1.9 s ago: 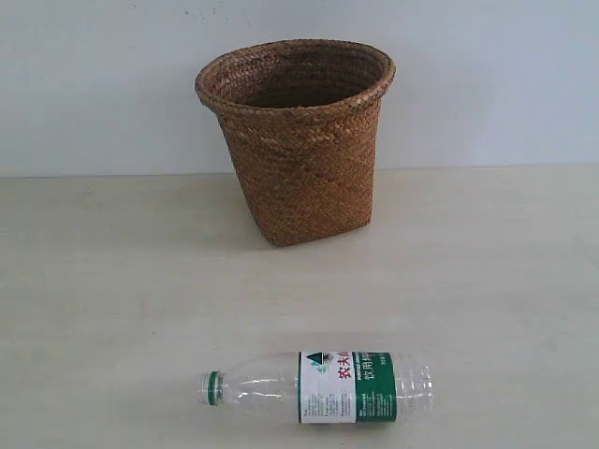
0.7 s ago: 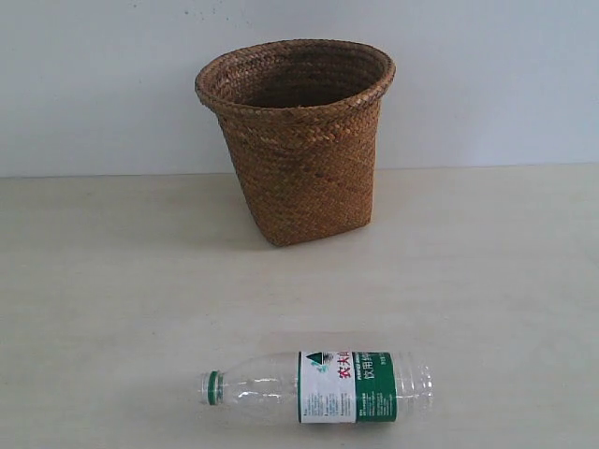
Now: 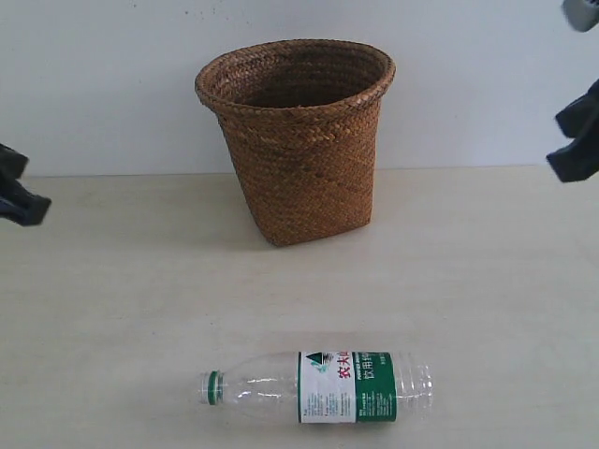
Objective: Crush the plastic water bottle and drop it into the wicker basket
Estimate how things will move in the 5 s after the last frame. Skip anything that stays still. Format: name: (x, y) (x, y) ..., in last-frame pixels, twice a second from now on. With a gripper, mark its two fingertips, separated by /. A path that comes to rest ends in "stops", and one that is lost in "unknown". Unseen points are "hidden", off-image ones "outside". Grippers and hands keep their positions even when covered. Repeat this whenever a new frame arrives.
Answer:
clear plastic water bottle: (317, 387) (317, 387) (317, 387) (317, 387) (317, 387) (318, 383) (318, 379) (318, 378) (320, 378) (322, 376) (320, 371)
robot's left gripper: (20, 166)/(24, 168) (162, 289)/(163, 294) (225, 355)/(210, 428) (227, 347)/(216, 417) (235, 371)/(222, 437) (233, 385)/(226, 419) (230, 379)/(228, 411) (231, 378)/(231, 409) stops
robot's right gripper: (557, 128)/(557, 127) (425, 248)/(425, 247) (386, 293)/(387, 293) (378, 293)/(379, 293) (378, 291)/(378, 291) (360, 326)/(360, 326) (328, 347)/(328, 347) (345, 380)/(346, 380) (354, 388)/(354, 388) (360, 366)/(361, 366) (321, 340)/(321, 340)

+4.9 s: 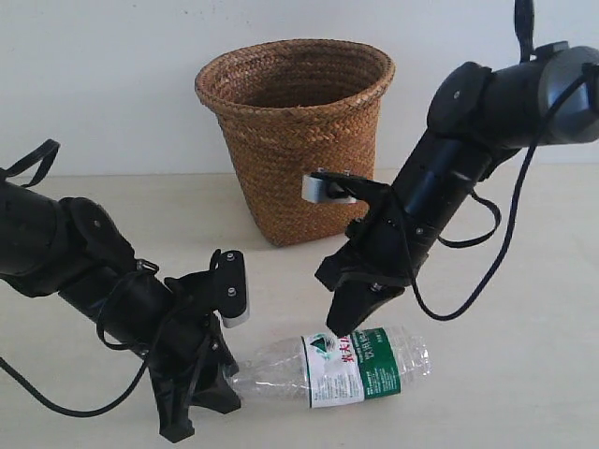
clear plastic water bottle: (321, 370) (315, 375) (316, 376) (317, 377) (318, 378) (330, 367) (343, 356) (356, 209) hidden hidden hidden
robot's left gripper: (234, 377)/(235, 409) (231, 380)/(231, 411) (229, 381)/(229, 412) (229, 381)/(230, 412) (231, 381)/(232, 412) (233, 380)/(235, 411) (247, 361)/(245, 394) (265, 234)/(264, 265) (218, 18)/(270, 80) (243, 47)/(256, 65) (174, 152)/(177, 155)
robot's right gripper: (330, 331)/(330, 331) (292, 356)/(292, 356) (290, 369)/(291, 369) (296, 384)/(296, 384) (307, 380)/(307, 380) (345, 307)/(345, 307) (489, 226)/(489, 226) (523, 267)/(524, 267) (520, 261)/(521, 261) (515, 254)/(515, 254) (491, 198)/(491, 198)

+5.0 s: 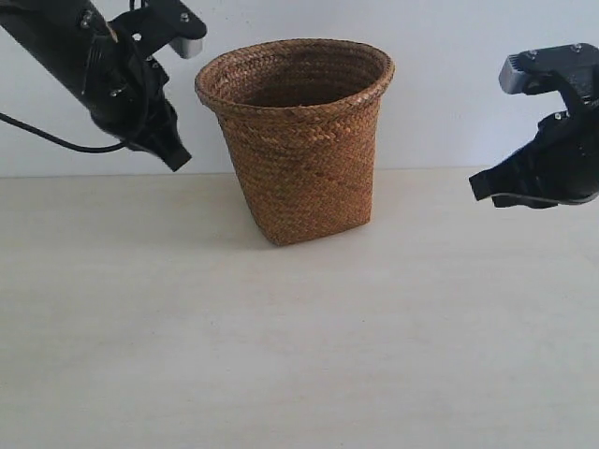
robot's left gripper: (174, 152)/(177, 155) (92, 218)/(95, 221) (30, 257)/(34, 259) outside outside outside outside outside outside stops
robot's right gripper: (491, 198)/(491, 198) outside outside outside outside outside outside outside outside outside outside

